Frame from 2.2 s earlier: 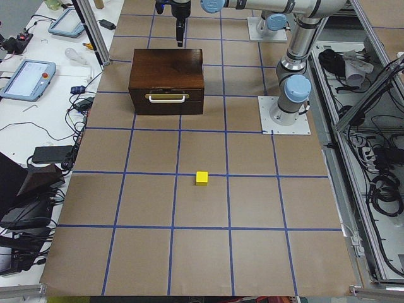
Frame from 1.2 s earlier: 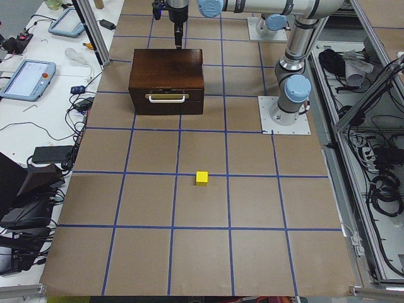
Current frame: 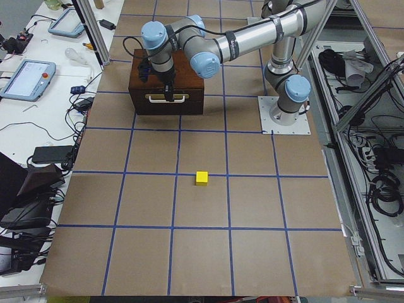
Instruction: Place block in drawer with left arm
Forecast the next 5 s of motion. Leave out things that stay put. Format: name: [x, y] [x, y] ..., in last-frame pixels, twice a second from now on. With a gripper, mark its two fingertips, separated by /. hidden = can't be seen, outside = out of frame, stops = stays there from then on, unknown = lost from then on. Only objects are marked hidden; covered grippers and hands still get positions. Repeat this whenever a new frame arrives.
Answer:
robot's left gripper: [172, 100]/[173, 83] [169, 111]/[170, 94] [169, 115]/[169, 98] [169, 116]/[168, 98] [169, 117]/[168, 99] [169, 117]/[168, 100] [169, 118]/[169, 101] [169, 119]/[169, 102] [168, 120]/[168, 103] [168, 123]/[168, 106] [169, 127]/[168, 110]

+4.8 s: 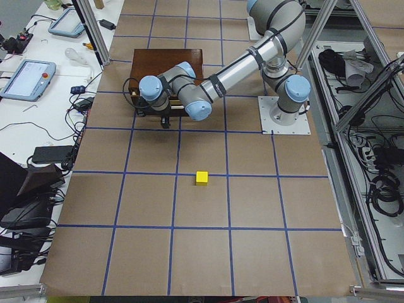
wooden drawer with white handle: [167, 86] [167, 89] [167, 91] [167, 94] [167, 96] stops
robot's left gripper: [168, 125]/[168, 108] [169, 129]/[168, 111] [170, 133]/[168, 115] [170, 134]/[169, 117] [171, 138]/[169, 120] [171, 140]/[170, 122] [174, 148]/[174, 129] [188, 168]/[193, 149] [196, 176]/[207, 160] [195, 180]/[212, 171] [193, 178]/[212, 174]

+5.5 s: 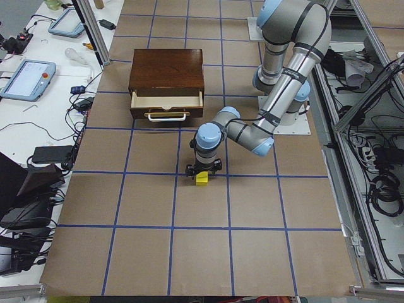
yellow block: [202, 179] [202, 179] [202, 179] [202, 179] [202, 179] [202, 179] [202, 179] [201, 179] [194, 167] [183, 139] [176, 112]
robot's left gripper: [193, 177]/[212, 174] [193, 177]/[212, 175] [194, 178]/[212, 177] [194, 179]/[212, 178] [194, 180]/[211, 179] [196, 181]/[207, 180] [196, 180]/[207, 180] [195, 180]/[206, 180] [186, 166]/[198, 166] [174, 130]/[187, 130] [168, 100]/[180, 99]

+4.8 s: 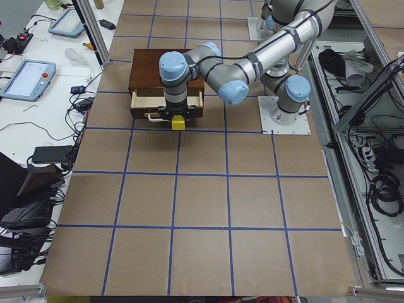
yellow block: [178, 123] [173, 100] [171, 97] [169, 97] [169, 98] [169, 100] stops
robot's left gripper: [170, 111]/[182, 111] [167, 97]/[179, 97] [165, 98]/[176, 98] [165, 100]/[175, 100] [165, 100]/[176, 100] [165, 102]/[176, 101] [166, 103]/[177, 102] [164, 102]/[179, 101] [163, 94]/[180, 93] [167, 80]/[185, 74] [175, 61]/[188, 53]

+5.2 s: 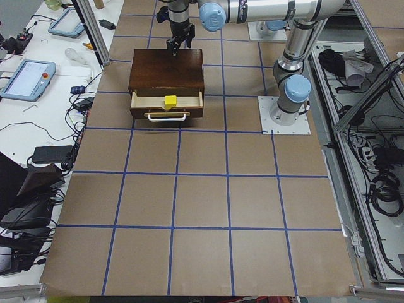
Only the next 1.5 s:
robot's left gripper: [177, 59]/[188, 48] [182, 54]/[187, 42] [182, 54]/[184, 41] [182, 54]/[183, 41]

